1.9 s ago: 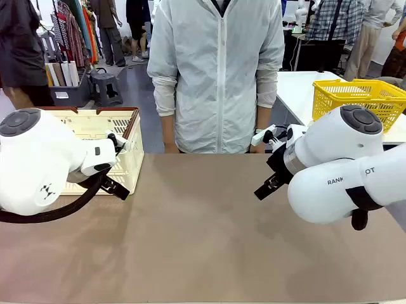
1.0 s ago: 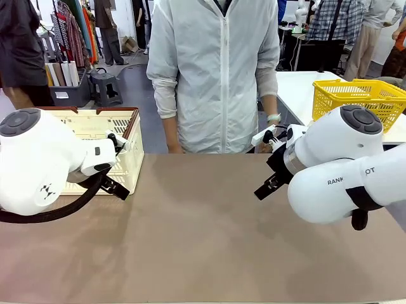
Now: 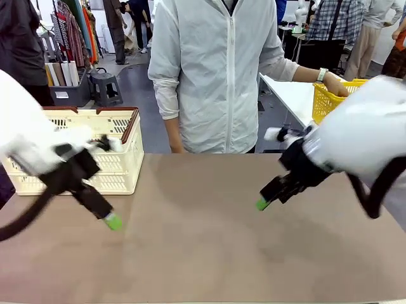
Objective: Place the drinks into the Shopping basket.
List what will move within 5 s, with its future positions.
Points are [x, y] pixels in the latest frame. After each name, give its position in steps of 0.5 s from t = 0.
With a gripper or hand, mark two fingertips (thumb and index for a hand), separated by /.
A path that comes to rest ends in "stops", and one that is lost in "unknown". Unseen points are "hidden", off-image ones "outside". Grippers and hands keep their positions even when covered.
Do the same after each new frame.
blue drink can: hidden [347, 91] [334, 70] [239, 164] [200, 203] [195, 208] stops
hand on the left: [188, 160]/[183, 169] [187, 159]/[181, 168] [183, 158]/[178, 166] [174, 152]/[169, 157] [171, 151]/[166, 155] [167, 154]/[163, 160] [162, 157]/[157, 164] [159, 155]/[155, 164] outside outside outside
hand on the right: [339, 102]/[349, 105] [343, 91]/[355, 83] [327, 57]/[342, 55] [226, 154]/[235, 162] [186, 194]/[194, 202] [200, 179]/[208, 187] [225, 151]/[230, 155] [231, 156]/[237, 162] [241, 154]/[247, 157] [314, 98]/[324, 98] [352, 82]/[364, 78]
robot's left gripper: [114, 225]/[102, 214] outside outside outside outside outside outside [154, 181]/[120, 182] [201, 181]/[164, 186] [199, 183]/[162, 187] [208, 193]/[174, 196]
robot's right gripper: [281, 200]/[260, 203] [398, 168]/outside outside outside stops

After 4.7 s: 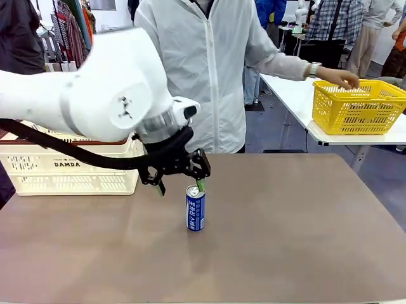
blue drink can: [195, 208] [195, 208] [195, 208] [195, 208] [195, 208] [195, 208] [123, 154] [24, 132] [30, 135] [54, 124] [80, 118]
blue drink can: hidden hidden [373, 70] [369, 121] [335, 182] [329, 186] stops
hand on the left: outside outside outside outside outside outside [172, 157]/[167, 165] [159, 158]/[154, 166] [154, 159]/[149, 166] [156, 159]/[151, 167] [164, 160]/[159, 168]
hand on the right: [346, 87]/[357, 87] [357, 79]/[368, 72] [368, 71]/[380, 56] [360, 117]/[384, 108] [324, 174]/[345, 176] [312, 179]/[325, 172] [252, 159]/[259, 162] [227, 156]/[233, 163] [226, 157]/[232, 164] [231, 155]/[236, 160] [252, 142]/[259, 144]
robot's left gripper: [200, 188]/[165, 191] [214, 193]/[181, 195] [214, 197]/[182, 199] [213, 199]/[182, 201] [205, 202]/[186, 203] [204, 201]/[185, 201] [149, 148]/[129, 150] [35, 122]/[12, 127] [41, 127]/[18, 131] [63, 101]/[43, 104] [92, 117]/[75, 119]

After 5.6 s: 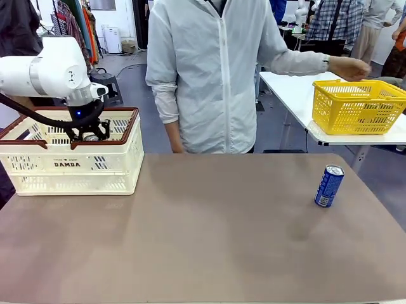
green soda can: hidden hidden [369, 93] [360, 64] [312, 72] [274, 81] [236, 90] [213, 96] stops
hand on the left: [188, 160]/[183, 168] [189, 158]/[183, 167] [193, 158]/[187, 167] [192, 156]/[186, 164] [196, 148]/[192, 156] [204, 130]/[203, 136] [213, 112]/[214, 117] [218, 101]/[221, 105] stops
hand on the right: [355, 79]/[368, 75] [358, 105]/[370, 105] [365, 89]/[375, 84] [358, 60]/[368, 49] [310, 67]/[331, 64] [282, 96]/[297, 97] [254, 126]/[262, 130] [239, 145]/[244, 151] [243, 149]/[248, 155] [248, 153]/[253, 160] [250, 156]/[256, 162]
robot's left gripper: [103, 148]/[87, 149] [106, 144]/[81, 145] [87, 100]/[60, 108] outside outside outside stops
robot's right gripper: outside outside outside outside outside outside outside [390, 145]/[371, 130] [385, 144]/[352, 149] [384, 148]/[351, 152] [356, 160]/[328, 160]

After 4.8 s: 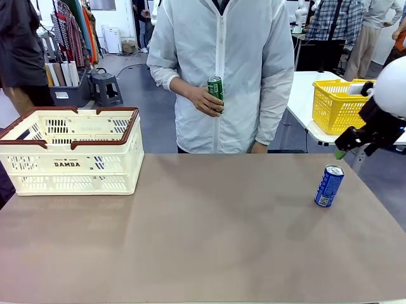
blue drink can: [329, 186] [329, 186] [329, 186] [329, 186] [330, 186] [336, 175] [377, 185] [368, 190] [284, 188] [244, 190] [265, 189]
green soda can: [216, 95] [216, 96] [217, 96] [217, 96] [216, 96] [215, 99] [208, 107] [190, 133] [154, 194] [135, 225] [132, 230]
hand on the left: [219, 99]/[224, 104] [220, 99]/[224, 104] [221, 100]/[225, 104] [221, 100]/[225, 105] [220, 100]/[225, 105] [220, 103]/[222, 108] [217, 110]/[214, 116] [203, 133]/[193, 143] [169, 197]/[151, 209] [153, 225]/[134, 234] [167, 196]/[155, 204]
robot's right gripper: [367, 155]/[337, 156] [348, 164]/[320, 163] [341, 176]/[314, 175] [342, 179]/[317, 179] [339, 183]/[323, 183] [342, 174]/[325, 174] [396, 171]/[370, 171] [401, 185]/[375, 185] [271, 183]/[251, 187] [282, 176]/[263, 180] outside/[378, 188]

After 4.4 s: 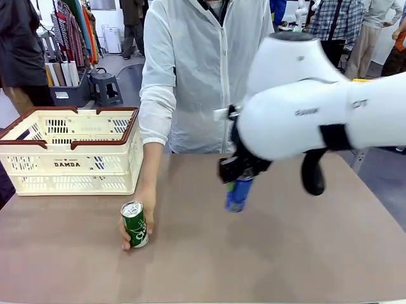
blue drink can: [240, 191] [261, 190] [282, 189] [303, 187] [251, 188] [206, 202] [188, 207] [181, 206] stops
green soda can: [135, 224] [133, 229] [130, 234] [128, 239] stops
hand on the left: [150, 231]/[130, 240] [165, 202]/[151, 210] [179, 172]/[171, 180] [193, 143]/[192, 149] [163, 154]/[159, 162] [151, 161]/[145, 170] [153, 161]/[148, 169] [160, 159]/[155, 167] [170, 158]/[164, 166] [180, 157]/[174, 166] [187, 157]/[181, 165]
hand on the right: outside outside outside [231, 155]/[237, 161] [223, 155]/[228, 162] outside outside outside outside outside [254, 148]/[260, 153]
robot's right gripper: [253, 182]/[235, 186] [399, 189]/[372, 187] [383, 188]/[357, 187] [314, 182]/[292, 183] [281, 180]/[260, 181] [209, 196]/[190, 197] [195, 201]/[177, 205] [192, 201]/[172, 205] [194, 192]/[164, 196] [226, 169]/[193, 167] [345, 159]/[326, 133]

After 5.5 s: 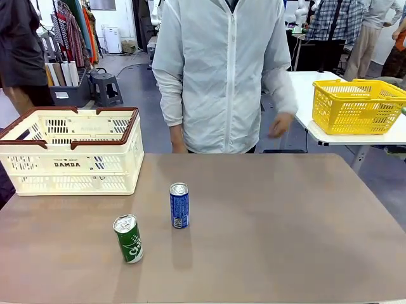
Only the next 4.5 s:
green soda can: hidden hidden hidden [369, 70] [248, 118] [235, 160] [242, 199] [254, 205] [256, 201] [256, 201]
hand on the left: [189, 158]/[183, 166] [193, 158]/[188, 166] [205, 148]/[201, 156] [218, 136]/[216, 144] [235, 114]/[235, 125] [234, 151]/[227, 168] [248, 188]/[236, 210] [257, 193]/[251, 216] [257, 190]/[259, 212] [259, 191]/[257, 213]
hand on the right: [268, 134]/[274, 137] [360, 94]/[371, 94] [374, 77]/[386, 69] [368, 67]/[381, 50] [245, 111]/[259, 118] [254, 140]/[262, 144] [257, 151]/[262, 154] stops
robot's left gripper: outside outside [67, 81]/[43, 115] [166, 149]/[131, 152] [169, 157]/[136, 156] [187, 159]/[152, 164] [186, 171]/[153, 178] [30, 130]/[0, 154] outside [32, 127]/[9, 159]

